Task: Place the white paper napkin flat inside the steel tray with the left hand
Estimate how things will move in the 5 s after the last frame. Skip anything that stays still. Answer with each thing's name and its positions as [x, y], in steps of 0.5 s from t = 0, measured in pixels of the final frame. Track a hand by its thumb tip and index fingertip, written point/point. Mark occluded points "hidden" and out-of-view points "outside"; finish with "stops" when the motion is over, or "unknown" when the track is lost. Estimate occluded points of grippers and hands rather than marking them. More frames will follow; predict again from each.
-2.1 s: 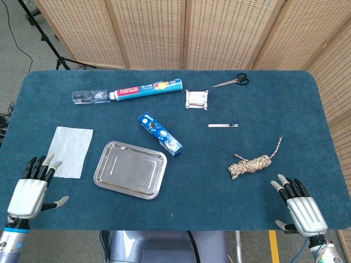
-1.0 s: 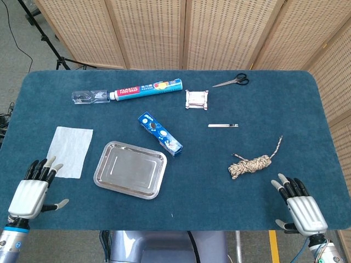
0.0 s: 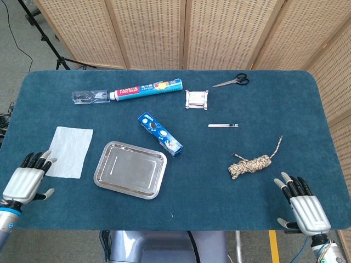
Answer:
left robot hand: [53, 190]/[56, 159] [50, 190]/[53, 160] [53, 186]/[56, 162] [61, 182]/[63, 161] [71, 180]/[73, 159] [75, 181]/[78, 161] [75, 181]/[79, 162] [74, 178]/[79, 162] [73, 177]/[79, 165] [73, 172]/[76, 165] [71, 161]/[73, 157]

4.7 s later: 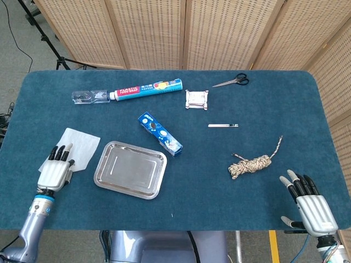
white paper napkin: [70, 153] [70, 145] [90, 145] [120, 160] [128, 172] [127, 176] [128, 176] [130, 174] [133, 173] stops
left robot hand: [72, 170]/[75, 165] [70, 155]/[72, 151] [87, 151]/[89, 148] [105, 160]/[110, 154] [106, 168]/[111, 164] [102, 171]/[106, 168] [103, 170]/[107, 167] [104, 168]/[108, 164] [107, 170]/[111, 167] [110, 174]/[114, 171] [110, 183]/[114, 173]

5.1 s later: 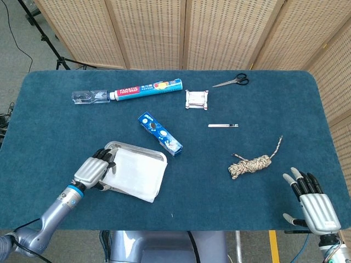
left robot hand: [110, 187]/[114, 173] [110, 186]/[115, 170] [121, 181]/[122, 160] [135, 189]/[134, 170] [141, 190]/[140, 176] [144, 195]/[141, 182] [142, 196]/[137, 182] [141, 194]/[134, 181] [141, 194]/[135, 180] [144, 194]/[137, 178] [146, 193]/[140, 174]

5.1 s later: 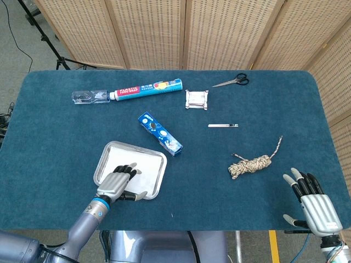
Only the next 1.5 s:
left robot hand: [146, 192]/[141, 173] [145, 177]/[140, 155] [118, 182]/[111, 149] [89, 192]/[80, 159]

